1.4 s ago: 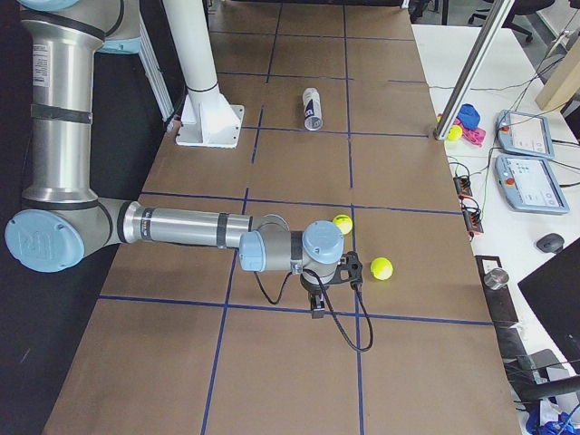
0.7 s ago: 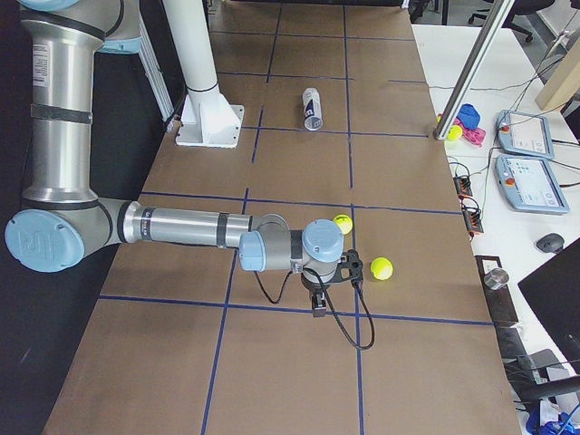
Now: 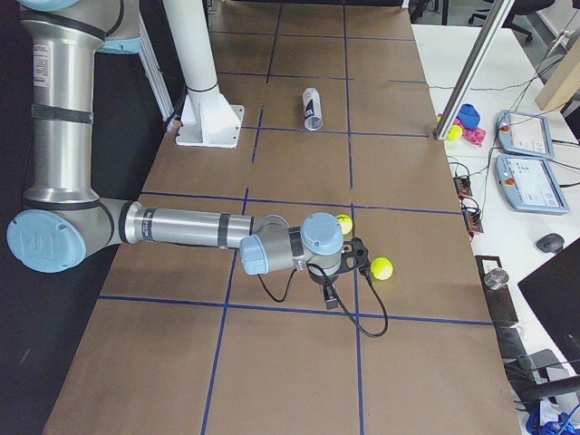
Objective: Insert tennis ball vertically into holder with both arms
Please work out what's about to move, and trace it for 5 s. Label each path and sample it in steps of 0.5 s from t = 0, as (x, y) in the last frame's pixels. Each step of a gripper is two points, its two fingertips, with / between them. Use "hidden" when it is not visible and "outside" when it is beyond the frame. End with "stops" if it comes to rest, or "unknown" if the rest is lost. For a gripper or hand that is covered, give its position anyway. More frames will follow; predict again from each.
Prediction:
robot's left gripper: outside/(344, 1) outside/(356, 7) (372, 24)/(360, 31) (366, 55)/(349, 61) (345, 81)/(327, 88) (330, 88)/(310, 94) (322, 99)/(302, 103) (323, 107)/(303, 111) (323, 113)/(304, 117) stops

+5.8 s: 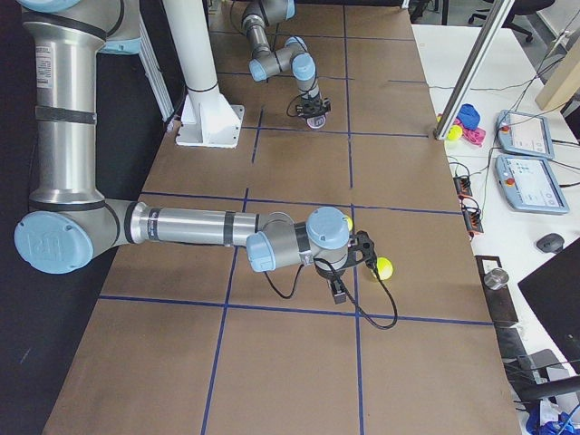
tennis ball can: (314, 108) (322, 98) (326, 95) (329, 97) (331, 101) (329, 105) stops
robot's left gripper: (322, 116)/(307, 120) (332, 102)/(316, 107) (341, 93)/(324, 99) (339, 85)/(321, 88) (341, 91)/(325, 95) (340, 96)/(325, 99) (338, 98)/(321, 102) stops
robot's right gripper: (328, 265)/(338, 295) (328, 265)/(337, 295) (328, 265)/(338, 295) (328, 265)/(338, 294) (328, 264)/(338, 294) (329, 263)/(338, 293) (329, 263)/(338, 293) (336, 255)/(345, 285) (350, 222)/(359, 247) (346, 207)/(355, 228) (339, 213)/(347, 232)

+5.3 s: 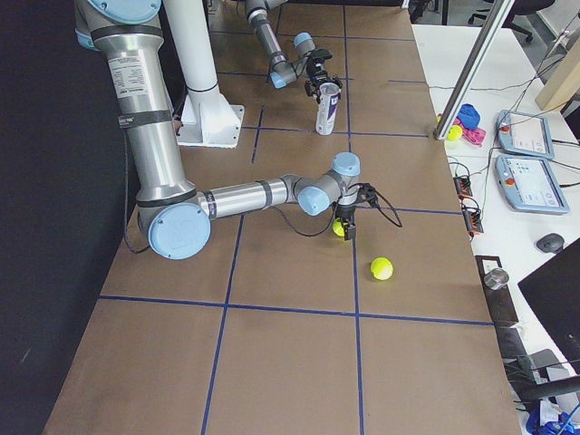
yellow tennis ball: (343, 227) (345, 210) (347, 194) (346, 166) (341, 111) (337, 81) (334, 69) (331, 87) (327, 108) (324, 125) (324, 125)
robot's right gripper: (338, 220)/(348, 239) (342, 222)/(349, 236) (345, 211)/(352, 224) (351, 165)/(355, 178) (346, 110)/(347, 122) (339, 75)/(338, 86) (338, 70)/(337, 80) (337, 77)/(335, 86) (337, 77)/(335, 89) (337, 75)/(335, 89) (348, 90)/(349, 104)

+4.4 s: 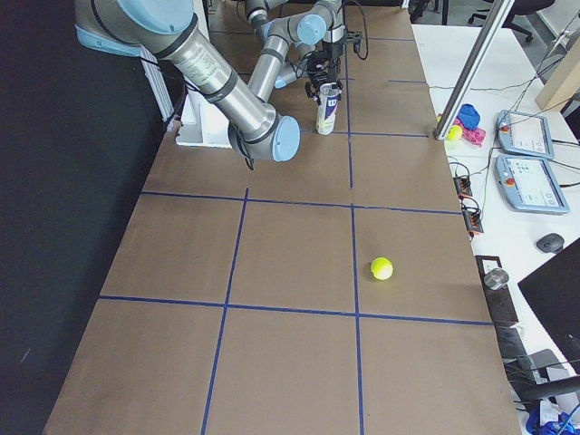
yellow tennis ball: (382, 268) (382, 268) (382, 268) (382, 268) (382, 268) (382, 268) (382, 268) (382, 268) (383, 263) (390, 238) (384, 177)
robot's right gripper: (337, 74)/(335, 88) (344, 85)/(345, 100) (363, 118)/(369, 134) (376, 156)/(387, 173) (391, 199)/(406, 219) (387, 238)/(403, 259) (376, 254)/(391, 274) (372, 257)/(388, 277) (377, 261)/(390, 275) (385, 230)/(396, 244) (377, 163)/(384, 177)

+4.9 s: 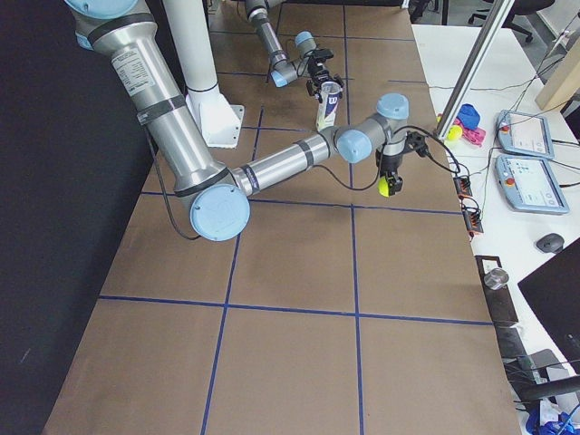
yellow tennis ball: (388, 186) (364, 135) (340, 83) (335, 87) (331, 93) (328, 105) (326, 115) stops
robot's left gripper: (340, 97)/(321, 102) (340, 97)/(321, 102) (340, 97)/(321, 102) (340, 98)/(321, 102) (340, 98)/(321, 102) (340, 97)/(321, 102) (343, 89)/(323, 93) (343, 77)/(323, 82) (363, 68)/(345, 75) (382, 57)/(367, 68) (382, 41)/(372, 51)
robot's right gripper: (381, 175)/(389, 189) (356, 110)/(358, 123) (338, 78)/(338, 90) (331, 73)/(330, 84) (330, 70)/(329, 85) (330, 70)/(330, 85) (345, 92)/(348, 107) (358, 122)/(366, 137) (368, 164)/(382, 182) (362, 206)/(378, 229) (338, 243)/(352, 271)

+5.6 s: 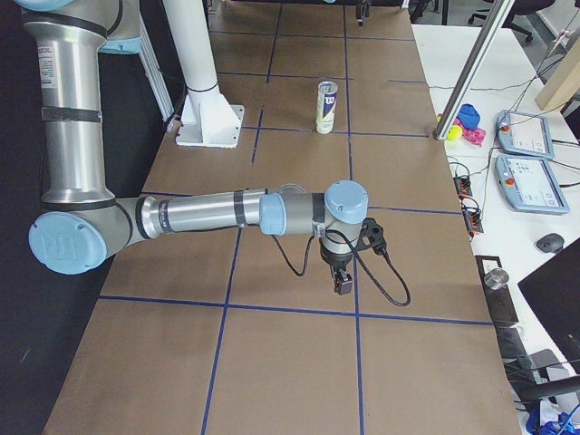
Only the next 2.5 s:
robot's left gripper: (365, 14)/(359, 22) outside/(340, 2) outside stops
robot's right gripper: (327, 260)/(338, 290) (326, 266)/(335, 296) (325, 268)/(333, 299) stops

